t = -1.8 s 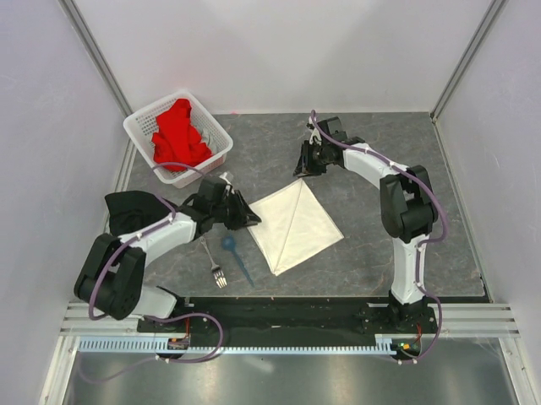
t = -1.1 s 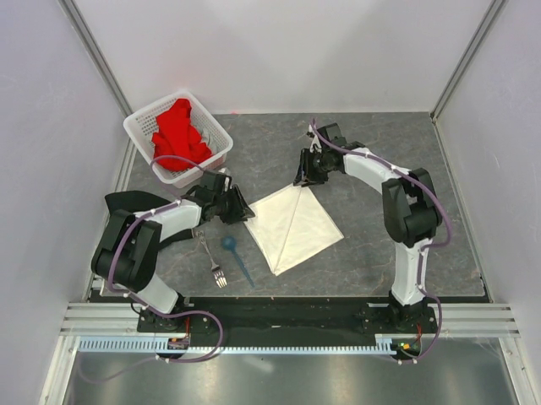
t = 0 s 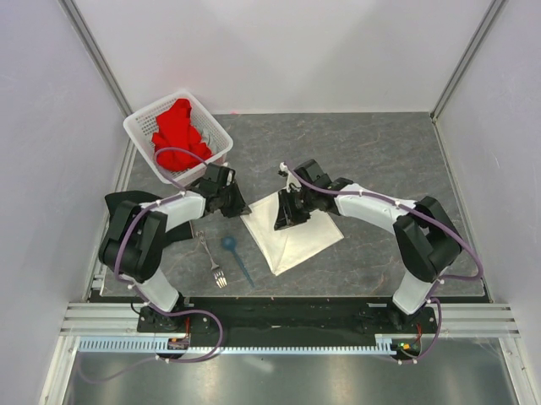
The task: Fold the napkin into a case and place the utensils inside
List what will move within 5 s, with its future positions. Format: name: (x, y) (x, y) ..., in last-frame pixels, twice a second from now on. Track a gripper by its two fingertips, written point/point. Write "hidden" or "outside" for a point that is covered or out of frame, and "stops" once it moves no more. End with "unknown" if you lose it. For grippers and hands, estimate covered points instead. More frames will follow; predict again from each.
robot's left gripper: (250, 211)/(250, 211) (247, 212)/(247, 212) (247, 215)/(247, 215) (246, 216)/(246, 216) (247, 217)/(247, 217) (247, 215)/(247, 215) (248, 212)/(248, 212) (248, 210)/(249, 210) (233, 202)/(248, 196) (225, 216)/(239, 210) (221, 220)/(235, 214)
robot's right gripper: (277, 227)/(279, 227) (268, 244)/(270, 244) (274, 259)/(276, 259) (272, 257)/(274, 256) (275, 267)/(277, 267) (286, 195)/(289, 195) (285, 182)/(290, 182) (294, 184)/(299, 184) (286, 178)/(302, 176) (258, 251)/(268, 243) (262, 260)/(272, 252)

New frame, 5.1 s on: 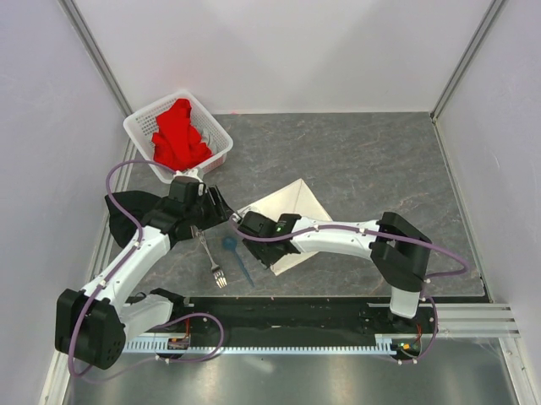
white cloth napkin: (292, 226) (292, 226) (292, 226) (292, 226) (292, 226) (292, 224) (292, 222) (294, 221) (279, 218) (258, 215) (267, 217)
robot's left gripper: (221, 220)/(235, 214) (219, 220)/(233, 214) (219, 222)/(233, 216) (219, 222)/(233, 215) (219, 225)/(235, 218) (235, 231)/(252, 221) (244, 228)/(261, 217) (249, 220)/(259, 214) (251, 213)/(251, 213) (228, 162)/(228, 162) (294, 191)/(294, 191)
robot's right gripper: (265, 262)/(274, 254) (266, 265)/(275, 258) (264, 264)/(271, 258) (267, 267)/(274, 260) (271, 260)/(271, 260) (275, 255)/(275, 255) (276, 254)/(276, 254) (276, 250)/(276, 250) (276, 248)/(276, 248) (219, 224)/(219, 224) (297, 240)/(297, 240)

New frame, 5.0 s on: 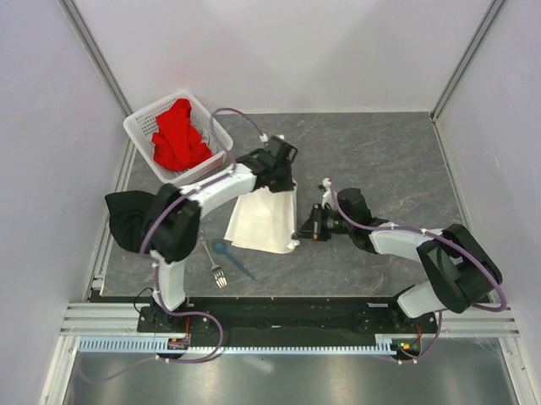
white cloth napkin: (264, 217) (296, 219) (298, 219) (298, 219) (299, 219) (299, 220) (300, 221) stops
robot's left gripper: (291, 187)/(291, 187) (320, 187)/(334, 186) (305, 194)/(325, 194) (314, 245)/(332, 252) (316, 253)/(329, 260) (319, 255)/(324, 258) (327, 255)/(327, 255) (333, 260)/(333, 260) (329, 261)/(332, 262) (319, 248)/(324, 249) (280, 236)/(283, 236)
robot's right gripper: (292, 237)/(292, 237) (324, 248)/(326, 249) (336, 218)/(352, 225) (337, 220)/(343, 223) (333, 248)/(338, 251) (329, 256)/(334, 258) (331, 260)/(331, 260) (331, 260)/(331, 260) (334, 260)/(339, 263) (330, 253)/(341, 258) (330, 260)/(335, 262)

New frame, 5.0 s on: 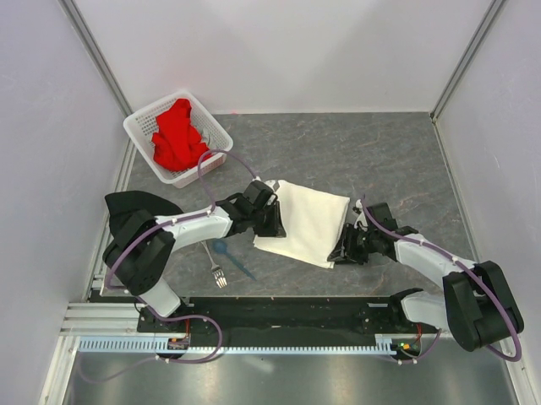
robot's left gripper: (282, 235)/(285, 235) (273, 243)/(276, 243) (285, 256)/(287, 256) (274, 230)/(279, 229) (258, 223)/(261, 221) (257, 216)/(261, 215) (257, 216)/(260, 215) (256, 216)/(259, 215) (250, 197)/(257, 195) (233, 211)/(241, 208) (230, 215)/(238, 212)
robot's right gripper: (328, 259)/(335, 261) (336, 259)/(336, 259) (349, 234)/(355, 236) (333, 216)/(340, 217) (344, 242)/(345, 242) (324, 189)/(330, 190) (308, 182)/(312, 183) (309, 182)/(312, 183) (304, 185)/(321, 183) (280, 256)/(294, 247) (279, 269)/(288, 262)

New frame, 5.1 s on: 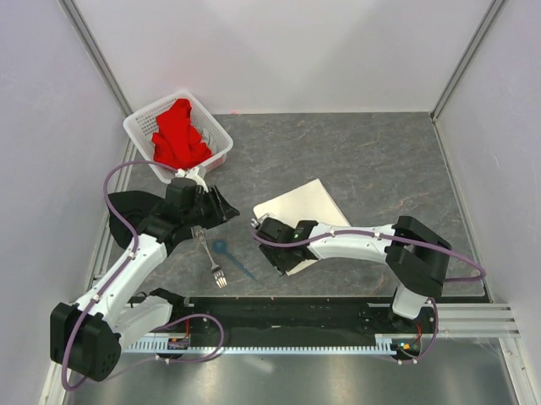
robot's left gripper: (230, 216)/(238, 212) (229, 218)/(237, 214) (238, 227)/(255, 217) (244, 229)/(261, 217) (237, 222)/(254, 211) (235, 228)/(252, 217) (234, 228)/(251, 217) (236, 230)/(253, 218) (249, 229)/(266, 215) (253, 226)/(269, 211) (241, 225)/(258, 211)
robot's right gripper: (279, 270)/(289, 263) (284, 270)/(286, 268) (283, 258)/(283, 258) (285, 252)/(285, 252) (277, 271)/(285, 267) (271, 271)/(281, 265) (274, 272)/(280, 267) (281, 266)/(281, 266) (292, 245)/(292, 245) (293, 242)/(293, 242) (280, 268)/(291, 262)

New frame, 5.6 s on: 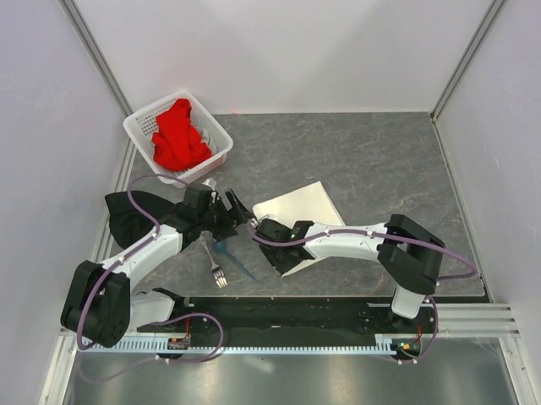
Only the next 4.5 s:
white cloth napkin: (302, 228) (302, 228) (302, 228) (300, 227) (303, 220) (303, 222) (297, 227) (292, 232) (292, 235) (296, 235)
robot's left gripper: (237, 231)/(255, 218) (237, 231)/(255, 218) (236, 230)/(254, 217) (237, 232)/(255, 219) (249, 232)/(266, 219) (256, 223)/(272, 209) (253, 213)/(253, 213) (252, 213)/(252, 213) (274, 210)/(274, 210) (280, 212)/(280, 212)
robot's right gripper: (279, 271)/(288, 265) (275, 276)/(289, 266) (276, 276)/(290, 265) (281, 266)/(281, 266) (287, 250)/(287, 250) (289, 251)/(289, 251) (285, 258)/(285, 258) (281, 272)/(281, 272) (300, 267)/(300, 267) (306, 270)/(306, 270)

